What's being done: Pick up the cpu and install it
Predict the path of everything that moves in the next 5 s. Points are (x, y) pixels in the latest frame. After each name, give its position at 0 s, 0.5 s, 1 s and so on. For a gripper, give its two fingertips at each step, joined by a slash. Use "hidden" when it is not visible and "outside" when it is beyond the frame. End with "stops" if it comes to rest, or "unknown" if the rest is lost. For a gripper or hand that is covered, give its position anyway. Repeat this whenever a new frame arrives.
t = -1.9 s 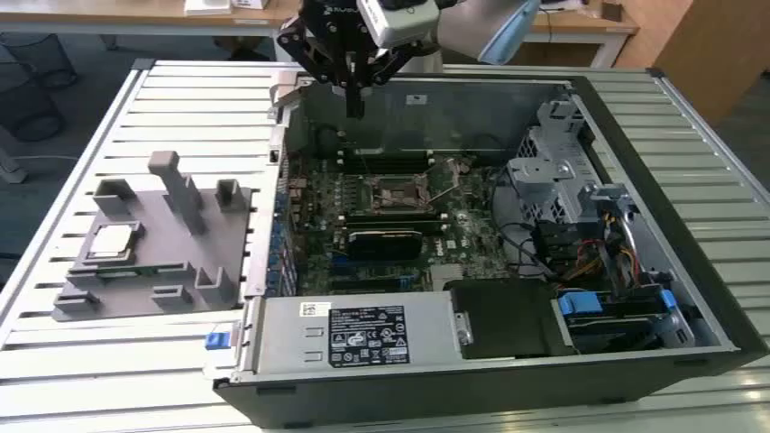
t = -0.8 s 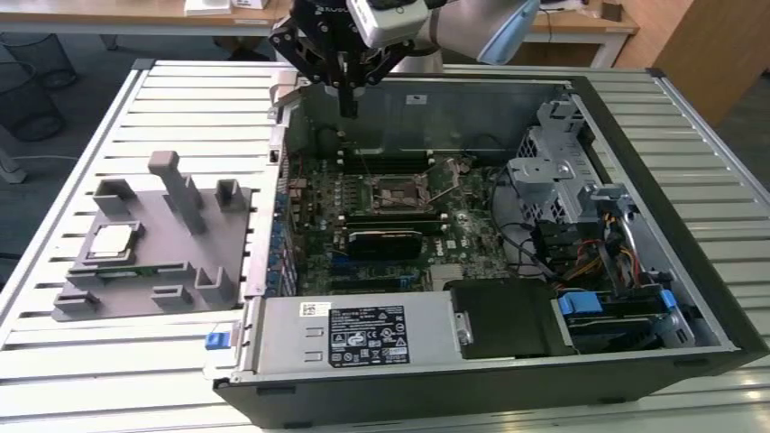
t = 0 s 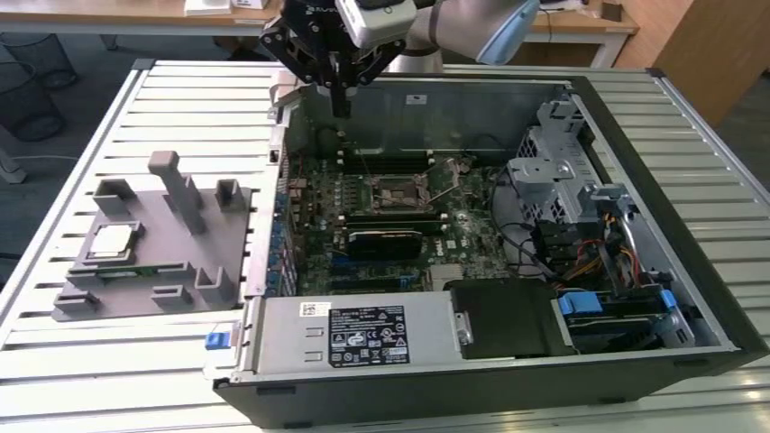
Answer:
gripper: (343, 122)/(342, 122) (339, 123)/(339, 123) (335, 123)/(335, 123) (331, 123)/(331, 123) (327, 123)/(327, 123) (323, 124)/(323, 124) (319, 124)/(318, 124) (314, 124)/(314, 124) (308, 125)/(308, 125) (302, 126)/(302, 126) (298, 127)/(298, 127)

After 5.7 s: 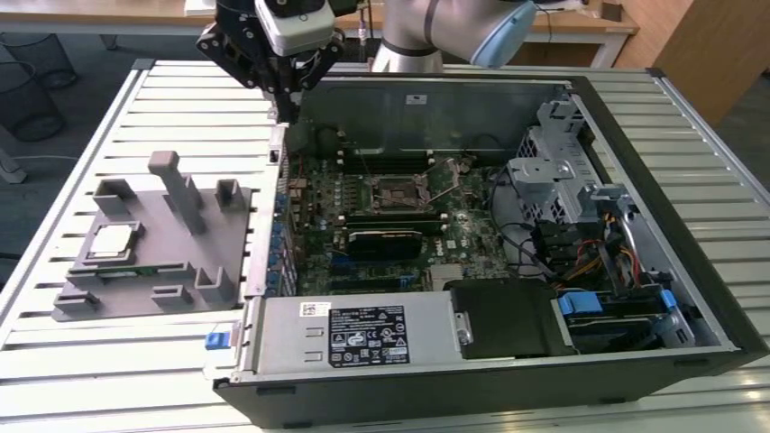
gripper: (292, 128)/(291, 128) (287, 128)/(286, 128) (281, 129)/(280, 129) (275, 129)/(275, 129) (269, 130)/(269, 130) (263, 130)/(262, 130) (258, 131)/(257, 131) (252, 131)/(252, 131) (247, 132)/(247, 132) (241, 133)/(240, 133) (234, 134)/(234, 134)

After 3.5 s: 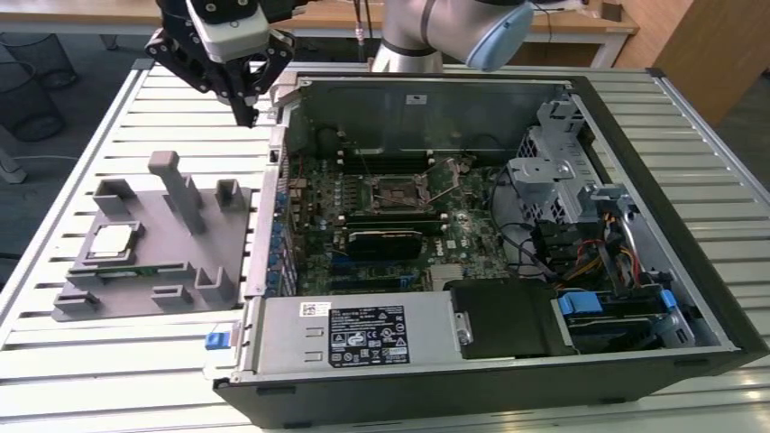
gripper: (252, 131)/(252, 131) (247, 132)/(247, 132) (241, 133)/(240, 133) (234, 134)/(234, 134) (229, 134)/(228, 134) (222, 135)/(221, 135) (215, 136)/(215, 136) (211, 137)/(210, 137) (206, 138)/(205, 138) (200, 139)/(199, 139) (194, 140)/(193, 140)

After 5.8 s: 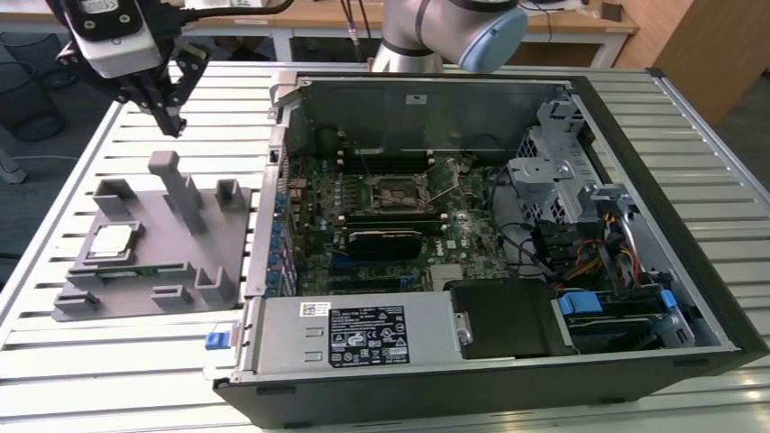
gripper: (181, 141)/(181, 141) (172, 142)/(171, 142) (161, 143)/(161, 143) (152, 144)/(151, 144) (140, 145)/(140, 145) (130, 146)/(129, 146) (118, 148)/(117, 148) (109, 150)/(108, 150) (101, 151)/(101, 151) (92, 152)/(91, 152) (81, 153)/(81, 153)

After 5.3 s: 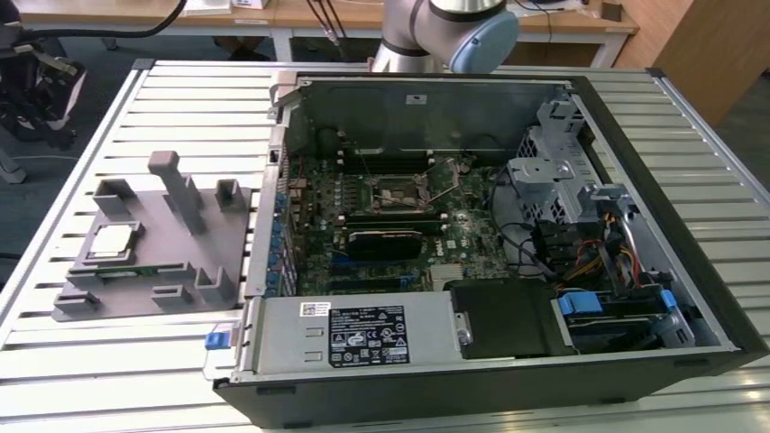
gripper: (75, 154)/(74, 154) (62, 155)/(62, 155) (54, 157)/(53, 157) (55, 161)/(54, 161) (59, 166)/(58, 166) (61, 170)/(61, 170) (64, 175)/(61, 175) (76, 181)/(54, 181) (88, 184)/(47, 186) (96, 188)/(46, 190) (100, 193)/(51, 195)

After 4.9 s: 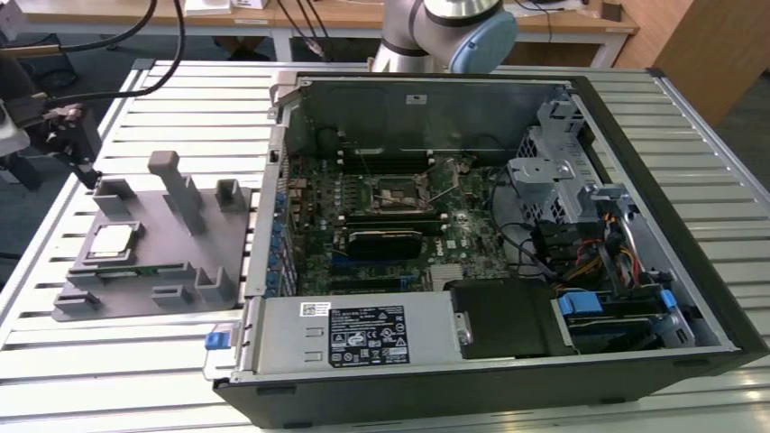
gripper: (99, 192)/(50, 194) (103, 197)/(54, 200) (105, 201)/(56, 204) (108, 205)/(60, 209) (112, 210)/(63, 213) (117, 213)/(65, 218) (120, 217)/(68, 222) (121, 219)/(70, 224) (123, 222)/(72, 228) (125, 225)/(74, 230) (127, 227)/(76, 232)

